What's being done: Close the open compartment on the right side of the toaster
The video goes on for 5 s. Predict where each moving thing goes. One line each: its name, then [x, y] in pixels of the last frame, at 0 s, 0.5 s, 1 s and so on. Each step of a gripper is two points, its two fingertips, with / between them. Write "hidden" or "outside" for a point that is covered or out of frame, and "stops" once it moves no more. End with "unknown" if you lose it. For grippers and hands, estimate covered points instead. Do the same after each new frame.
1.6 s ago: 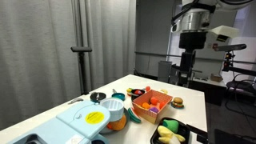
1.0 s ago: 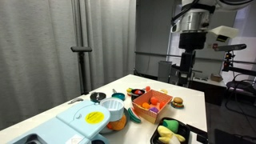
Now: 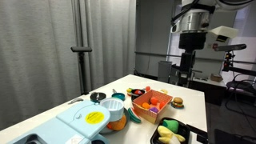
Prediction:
gripper: [187, 77]/[183, 83] [187, 77]/[183, 83] [187, 77]/[183, 83] [178, 74]/[173, 79] [170, 75]/[163, 81] [169, 75]/[162, 80] [158, 74]/[148, 77] [146, 78]/[136, 83] [138, 83]/[128, 89] stops

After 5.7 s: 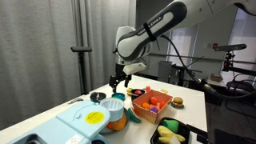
light blue round swing-out compartment: [112, 109] [112, 109] [112, 109] [113, 110] [115, 112] [118, 114] [119, 115] [118, 117] [117, 121] [110, 126] [102, 131]
light blue toy appliance with yellow sticker: [66, 128] [66, 128] [66, 128] [67, 128] [68, 128] [71, 129] stops
gripper: [126, 87]/[115, 92] [115, 95]/[105, 101] [111, 96]/[107, 99] [111, 101]/[111, 101] [106, 106]/[106, 106] [109, 108]/[109, 108] [115, 103]/[115, 103] [121, 105]/[121, 105] [124, 108]/[124, 108] [120, 113]/[120, 113] [118, 116]/[118, 116]

